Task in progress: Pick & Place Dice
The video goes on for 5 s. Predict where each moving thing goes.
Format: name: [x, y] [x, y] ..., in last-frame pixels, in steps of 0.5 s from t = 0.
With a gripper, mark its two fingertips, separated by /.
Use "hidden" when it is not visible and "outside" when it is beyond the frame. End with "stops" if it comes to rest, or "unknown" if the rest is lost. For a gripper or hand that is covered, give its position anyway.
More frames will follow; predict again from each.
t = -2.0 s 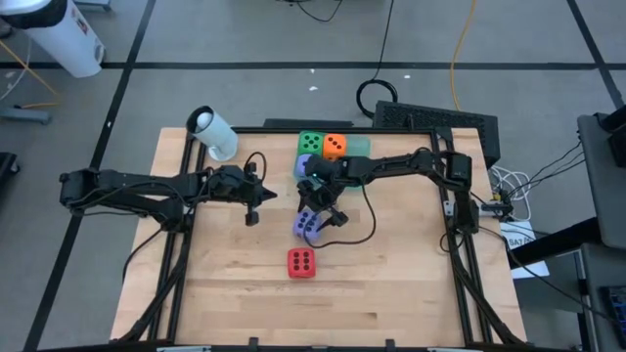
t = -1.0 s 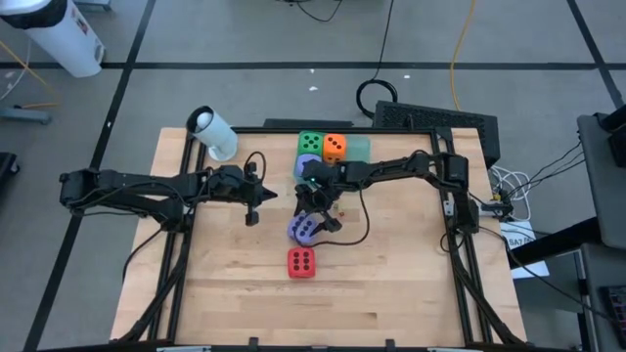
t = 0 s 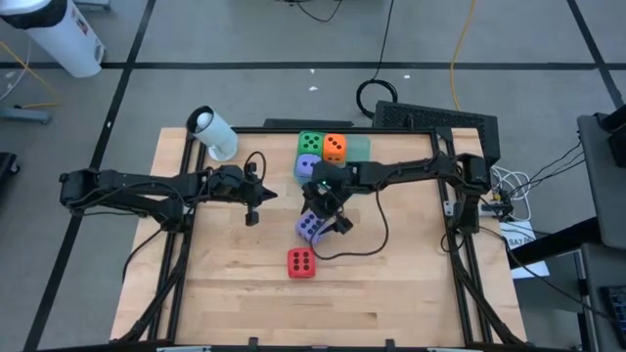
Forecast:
purple die: [311, 227] [310, 228] [307, 231] [306, 227] [299, 214] [299, 213] [303, 213] [307, 212] [311, 212] stops
robot's left gripper: [277, 196]/[277, 196] [277, 196]/[277, 196] [277, 196]/[277, 196] [277, 196]/[277, 196] [277, 196]/[277, 196] [276, 200]/[276, 201] [278, 202]/[278, 202] [292, 206]/[292, 206] [304, 203]/[304, 203] [308, 202]/[308, 202] [309, 196]/[309, 196]
robot's right gripper: [318, 234]/[302, 215] [317, 232]/[302, 211] [316, 237]/[302, 217] [315, 236]/[302, 218] [312, 222]/[301, 203] [311, 213]/[305, 195] [314, 220]/[309, 203] [313, 218]/[306, 194] [316, 217]/[309, 193] [318, 216]/[312, 192] [321, 217]/[316, 196]

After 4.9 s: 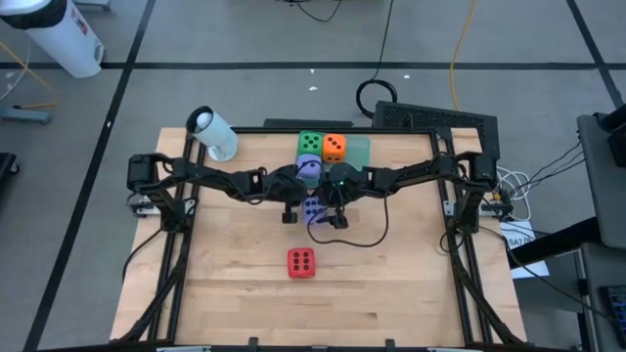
purple die: [315, 210] [314, 206] [319, 190] [337, 167] [337, 163] [330, 166] [326, 169] [327, 169] [331, 170] [336, 171] [336, 171]
robot's left gripper: [309, 197]/[309, 198] [306, 192]/[306, 192] [292, 188]/[292, 188] [289, 189]/[289, 189] [289, 188]/[289, 189] [299, 191]/[299, 192] [310, 179]/[310, 179] [321, 169]/[321, 170] [318, 167]/[318, 167] [298, 163]/[298, 163] [277, 161]/[277, 161]
robot's right gripper: [321, 217]/[316, 196] [318, 215]/[313, 194] [319, 196]/[315, 171] [347, 161]/[349, 138] [334, 171]/[336, 151] [326, 174]/[328, 154] [323, 179]/[323, 157] [323, 180]/[323, 157] [317, 181]/[316, 157] [324, 174]/[326, 150] [342, 165]/[346, 154]

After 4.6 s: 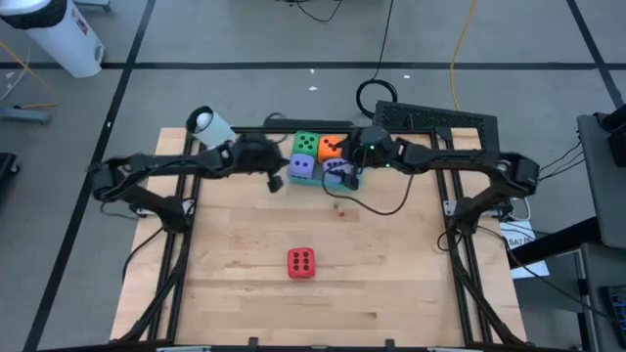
robot's left gripper: [289, 163]/[289, 163] [276, 160]/[276, 160] [276, 167]/[276, 167] [274, 167]/[274, 167] [285, 171]/[285, 171] [297, 177]/[297, 177] [295, 174]/[295, 175] [295, 170]/[295, 170] [293, 170]/[293, 171] [286, 172]/[286, 172] [268, 195]/[268, 195]
robot's right gripper: [329, 170]/[334, 147] [345, 161]/[346, 156] [353, 166]/[353, 166] [355, 169]/[355, 169] [351, 174]/[351, 174] [350, 176]/[350, 176] [355, 164]/[355, 164] [347, 167]/[347, 167] [345, 167]/[345, 167] [345, 168]/[345, 168] [350, 191]/[350, 191]

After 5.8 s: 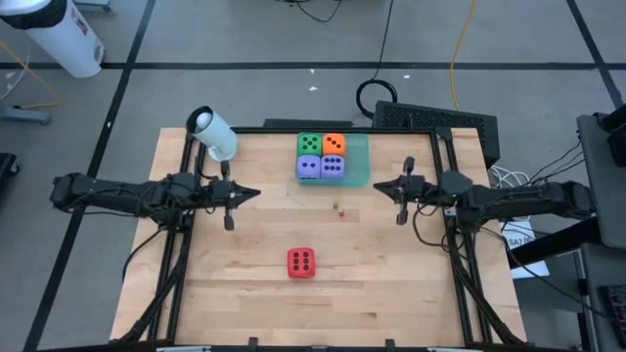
red die: [301, 263] [301, 263] [301, 263] [301, 263] [301, 263] [301, 263] [301, 263] [301, 263] [307, 260] [314, 256] [320, 245]
robot's left gripper: [260, 192]/[260, 193] [260, 192]/[260, 192] [260, 192]/[260, 193] [260, 192]/[260, 193] [267, 194]/[267, 195] [270, 196]/[270, 196] [287, 219]/[287, 219] [281, 264]/[281, 264] [285, 268]/[285, 269] [313, 239]/[313, 239] [310, 261]/[310, 261]
robot's right gripper: [375, 184]/[375, 184] [372, 182]/[372, 182] [372, 182]/[372, 182] [372, 183]/[372, 183] [372, 183]/[372, 183] [369, 184]/[369, 184] [362, 187]/[362, 187] [356, 191]/[356, 191] [349, 190]/[349, 190] stops

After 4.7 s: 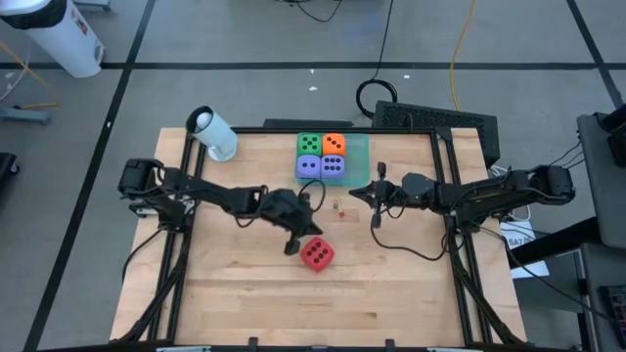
red die: [317, 254] [323, 239] [329, 223] stops
robot's left gripper: [321, 233]/[321, 233] [307, 278]/[307, 278] [319, 236]/[319, 236] [309, 219]/[308, 219] [282, 205]/[282, 205] [280, 197]/[280, 198] stops
robot's right gripper: [349, 192]/[349, 192] [349, 191]/[349, 191] [349, 192]/[349, 192] [350, 192]/[350, 192] [349, 190]/[349, 190] [349, 191]/[349, 191] [349, 191]/[349, 191] [349, 191]/[349, 191] [348, 195]/[350, 183] [341, 202]/[345, 181] [323, 213]/[322, 186]

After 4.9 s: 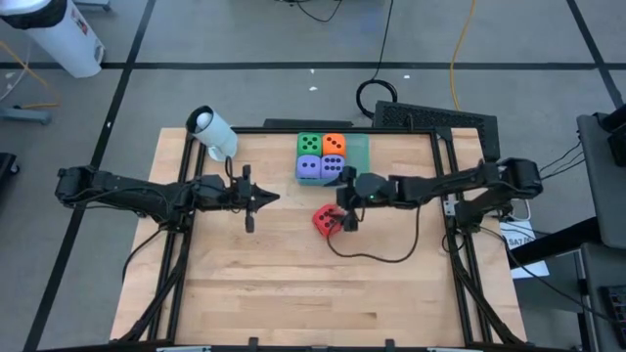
robot's left gripper: [280, 196]/[280, 197] [280, 198]/[280, 199] [282, 198]/[282, 199] [282, 197]/[283, 199] [286, 208]/[286, 208] [300, 218]/[300, 218] [299, 219]/[299, 220] [302, 215]/[302, 216] [312, 220]/[312, 221] [310, 226]/[310, 227] [309, 226]/[309, 226]
robot's right gripper: [325, 213]/[325, 186] [326, 217]/[325, 191] [326, 223]/[331, 198] [335, 227]/[346, 205] [339, 232]/[348, 210] [340, 237]/[348, 214] [335, 237]/[343, 214] [329, 240]/[335, 217] [327, 232]/[333, 210] [328, 226]/[334, 204] [326, 226]/[331, 203]

